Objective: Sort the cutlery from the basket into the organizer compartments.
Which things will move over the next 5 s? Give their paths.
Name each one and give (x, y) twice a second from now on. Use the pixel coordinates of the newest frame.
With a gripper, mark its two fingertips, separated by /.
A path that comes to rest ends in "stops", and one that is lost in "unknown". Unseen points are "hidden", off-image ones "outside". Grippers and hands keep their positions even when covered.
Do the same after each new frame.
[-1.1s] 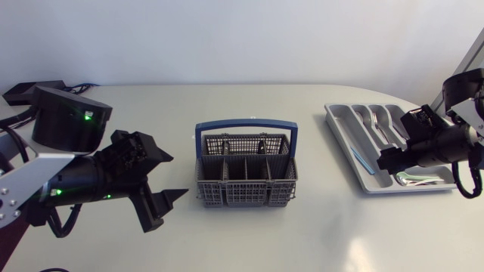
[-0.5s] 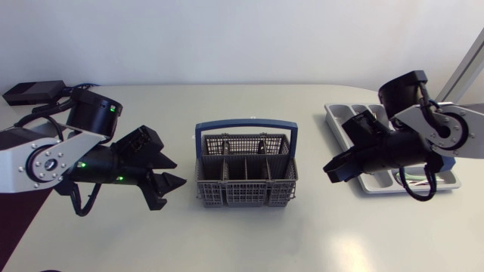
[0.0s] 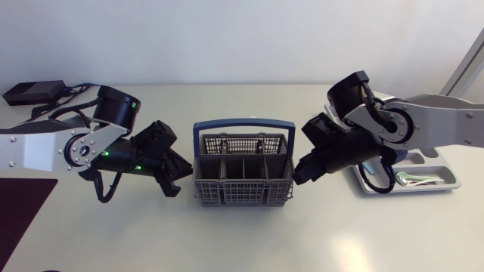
gray cutlery basket with blue handle: (244, 165) (235, 158) stops
robot's left gripper: (191, 172)/(194, 177) (186, 165)/(189, 169) (187, 164)/(190, 167) (186, 161)/(189, 165) (186, 161)/(189, 165) (154, 138)/(159, 143) (109, 121)/(133, 138) (73, 120)/(106, 138) (67, 143)/(103, 158) (63, 163)/(106, 169) unknown
robot's right gripper: (293, 175)/(293, 175) (282, 163)/(282, 163) (284, 162)/(284, 162) (290, 166)/(290, 166) (286, 172)/(286, 172) (317, 156)/(317, 156) (355, 157)/(385, 142) (377, 167)/(418, 149) (387, 168)/(434, 154) (382, 168)/(428, 163) unknown

